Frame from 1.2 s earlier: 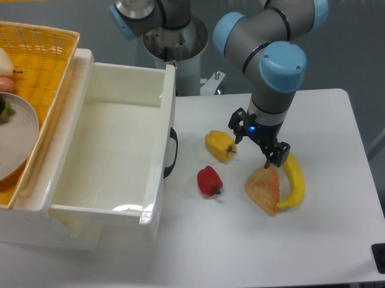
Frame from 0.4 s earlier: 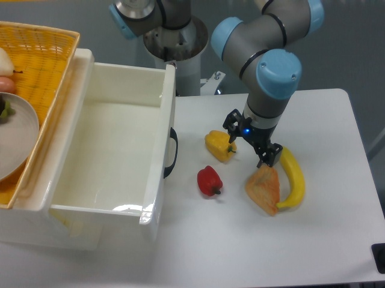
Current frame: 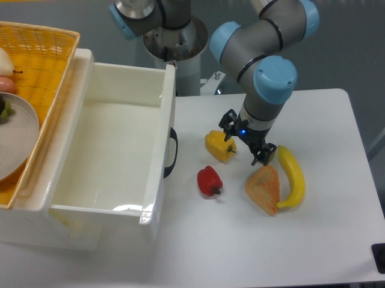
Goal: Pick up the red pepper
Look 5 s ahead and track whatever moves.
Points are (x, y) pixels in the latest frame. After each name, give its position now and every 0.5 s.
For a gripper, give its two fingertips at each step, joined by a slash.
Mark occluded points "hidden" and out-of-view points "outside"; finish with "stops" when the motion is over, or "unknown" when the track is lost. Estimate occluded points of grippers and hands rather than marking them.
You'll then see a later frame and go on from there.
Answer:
red bell pepper: (209, 181) (209, 181) (209, 181) (209, 181) (209, 181) (209, 181) (209, 181) (209, 181) (210, 181) (212, 182) (218, 183)
gripper: (253, 162)/(228, 140) (250, 165)/(221, 147) (242, 169)/(210, 160) (233, 173)/(201, 169) (231, 179)/(200, 176) (226, 186)/(196, 183) (227, 184)/(197, 182) (229, 183)/(199, 181) (228, 184)/(198, 181) (227, 185)/(200, 183) (228, 187)/(207, 185)

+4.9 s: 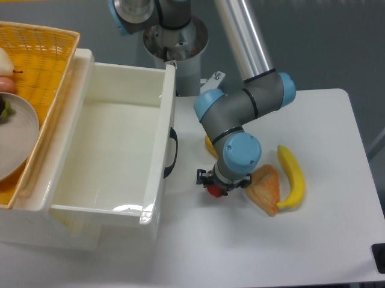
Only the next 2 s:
red bell pepper: (217, 183) (225, 183) (233, 182) (232, 169) (218, 153)
gripper: (227, 186)/(206, 185) (234, 188)/(214, 185) (244, 189)/(224, 181) (245, 177)/(227, 165) (226, 163)/(209, 148)

